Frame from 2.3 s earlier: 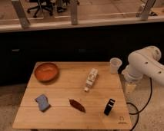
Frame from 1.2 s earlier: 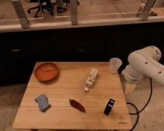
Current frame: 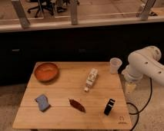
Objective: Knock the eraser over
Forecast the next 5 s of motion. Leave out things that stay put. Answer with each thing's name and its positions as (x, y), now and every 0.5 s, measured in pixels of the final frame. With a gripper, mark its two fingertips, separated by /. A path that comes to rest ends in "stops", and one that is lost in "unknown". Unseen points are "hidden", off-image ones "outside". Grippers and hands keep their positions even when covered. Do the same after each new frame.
black eraser with white stripes: (109, 107) (109, 107) (109, 107) (109, 107) (109, 107) (109, 107) (109, 107) (109, 107) (107, 107) (103, 106) (99, 106)
robot's right gripper: (126, 95)/(121, 76) (127, 97)/(121, 78) (127, 99)/(121, 81) (126, 102)/(121, 83) (126, 104)/(120, 85) (125, 106)/(119, 87) (123, 110)/(118, 90) (121, 109)/(118, 99) (115, 106)/(114, 104) (109, 107)/(109, 105) (101, 106)/(100, 105)

